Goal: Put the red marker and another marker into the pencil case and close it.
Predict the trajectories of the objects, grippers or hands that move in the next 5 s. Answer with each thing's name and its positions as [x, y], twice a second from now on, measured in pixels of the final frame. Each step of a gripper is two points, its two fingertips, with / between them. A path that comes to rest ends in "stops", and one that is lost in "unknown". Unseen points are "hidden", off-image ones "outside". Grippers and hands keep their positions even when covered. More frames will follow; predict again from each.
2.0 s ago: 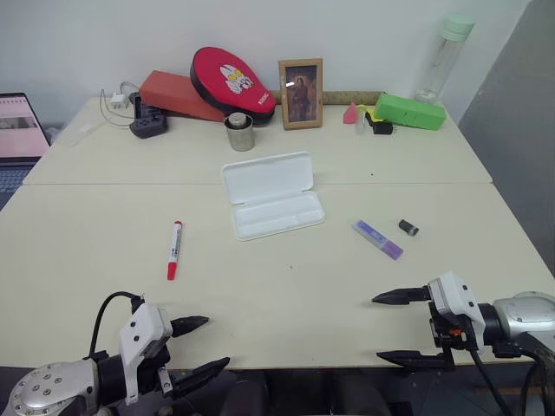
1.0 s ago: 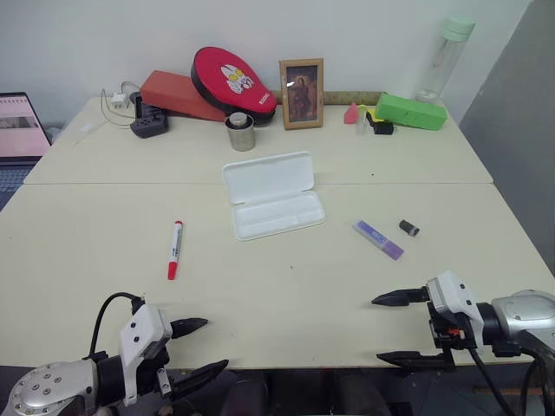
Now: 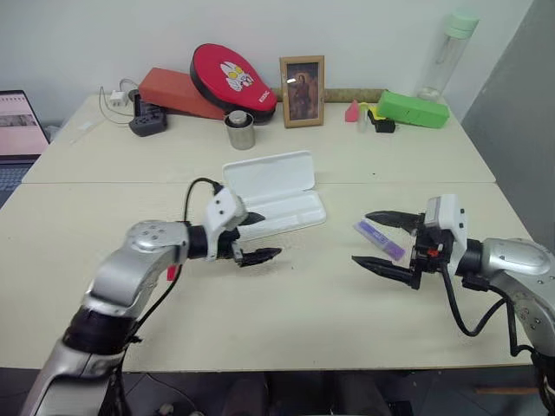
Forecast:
white plastic pencil case: [273, 197] [273, 197] [273, 197] [271, 199] [277, 209] [284, 229] [285, 235] stops
left gripper: [265, 218]/[282, 250] [277, 220]/[291, 247] [282, 224]/[292, 242] [284, 230]/[289, 235] [285, 241]/[289, 247] [286, 265]/[289, 272] [266, 266]/[273, 277] [212, 252]/[235, 256] [159, 237]/[196, 236] [160, 247]/[188, 244] [169, 245]/[177, 244]
right gripper: [364, 215]/[351, 257] [374, 199]/[352, 238] [373, 204]/[352, 242] [373, 205]/[352, 243] [376, 206]/[354, 245] [376, 212]/[356, 251] [369, 213]/[351, 254] [353, 210]/[340, 253] [337, 206]/[330, 253] [331, 208]/[325, 255] [331, 207]/[324, 253]

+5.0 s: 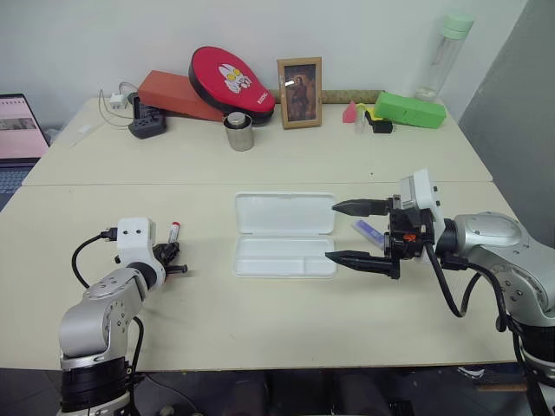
red and white marker: [171, 250] [221, 260] [274, 247] [287, 242] [290, 242] [288, 245] stops
flat purple marker: [378, 239] [384, 241] [377, 237] [375, 237] [375, 237] [375, 237] [375, 237] [376, 237] [345, 239] [288, 255] [268, 264]
left gripper: [169, 245]/[177, 244] [223, 255]/[228, 263] [278, 241]/[280, 252] [293, 236]/[294, 246] [309, 226]/[313, 243] [341, 204]/[351, 241] [340, 192]/[354, 232] [330, 186]/[347, 226] [288, 216]/[303, 257] [216, 228]/[236, 266] [195, 233]/[217, 271]
right gripper: [331, 207]/[324, 253] [352, 205]/[341, 251] [374, 209]/[353, 252] [383, 212]/[357, 251] [384, 214]/[359, 250] [387, 221]/[362, 247] [387, 232]/[368, 249] [384, 235]/[373, 244] [352, 235]/[347, 250] [296, 247]/[294, 265] [274, 256]/[273, 273]

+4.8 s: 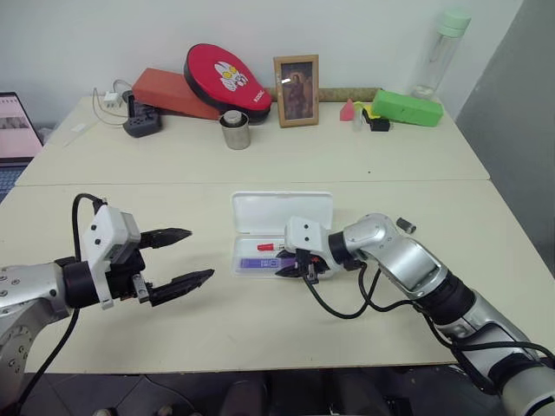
small black and gray eraser: [404, 225] [404, 225] [404, 225] hidden hidden [404, 225] [391, 220] [341, 240] [311, 263] [314, 264] [314, 266]
left gripper: [193, 232]/[214, 270] [199, 235]/[222, 273] [199, 231]/[223, 269] [245, 221]/[263, 260] [286, 208]/[306, 247] [328, 195]/[349, 234] [324, 193]/[345, 232] [281, 205]/[299, 245] [246, 214]/[262, 255] [247, 211]/[264, 253] [234, 190]/[257, 227]
right gripper: [276, 256]/[275, 273] [271, 256]/[271, 272] [271, 249]/[271, 276] [308, 214]/[299, 253] [353, 216]/[341, 243] [399, 217]/[384, 233] [390, 215]/[382, 224] [337, 236]/[333, 244] [307, 258]/[302, 266] [313, 251]/[308, 269] [316, 210]/[308, 234]

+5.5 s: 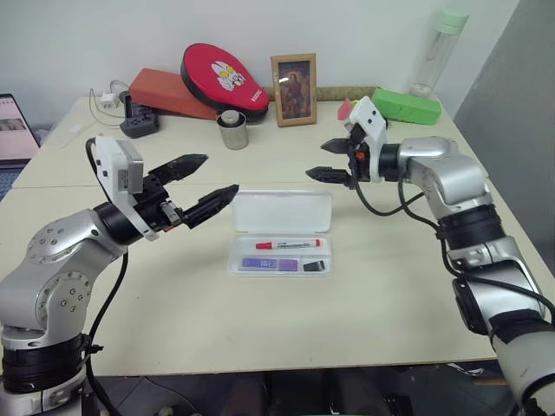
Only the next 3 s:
white plastic pencil case: [281, 234] [281, 234] [280, 237] [280, 243] [279, 250] [278, 257] [280, 257]
left gripper: [208, 157]/[239, 185] [201, 159]/[233, 186] [204, 166]/[234, 195] [210, 179]/[237, 211] [217, 193]/[241, 228] [224, 208]/[244, 246] [206, 192]/[231, 223]
right gripper: [320, 146]/[305, 172] [321, 167]/[317, 173] [313, 188]/[310, 192] [309, 212]/[307, 216] [306, 236]/[304, 240] [304, 259]/[302, 263] [312, 231]/[310, 235]

